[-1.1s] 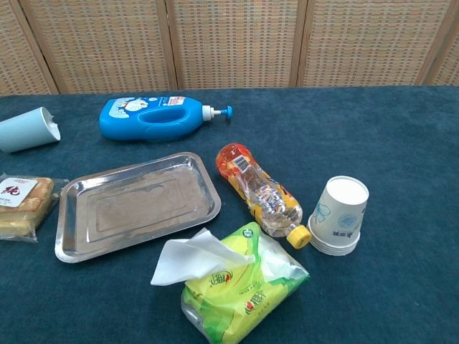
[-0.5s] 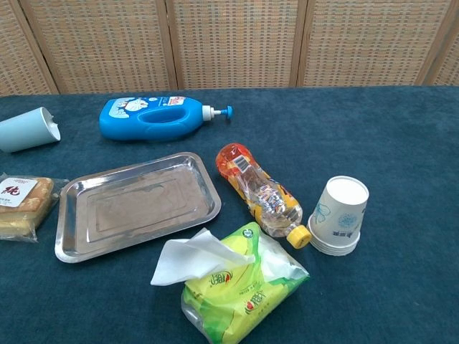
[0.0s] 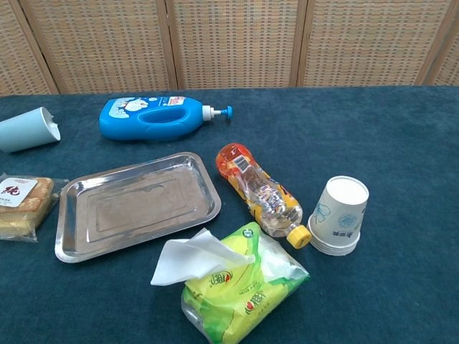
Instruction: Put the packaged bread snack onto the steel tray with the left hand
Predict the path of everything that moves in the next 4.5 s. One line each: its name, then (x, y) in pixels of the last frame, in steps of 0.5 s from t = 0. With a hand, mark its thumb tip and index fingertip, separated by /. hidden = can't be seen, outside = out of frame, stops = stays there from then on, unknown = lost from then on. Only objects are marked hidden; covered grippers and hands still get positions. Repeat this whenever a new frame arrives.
packaged bread snack: (19, 207) (19, 207) (19, 207) (19, 207) (17, 207) (20, 202) (23, 191) (32, 170) (92, 169) (120, 176)
left robot hand: outside outside outside (0, 218)/(10, 160) (0, 223)/(19, 170) (0, 217)/(28, 172) (0, 204)/(23, 162) (12, 181)/(30, 139) (65, 179)/(91, 137) (95, 185)/(121, 144)

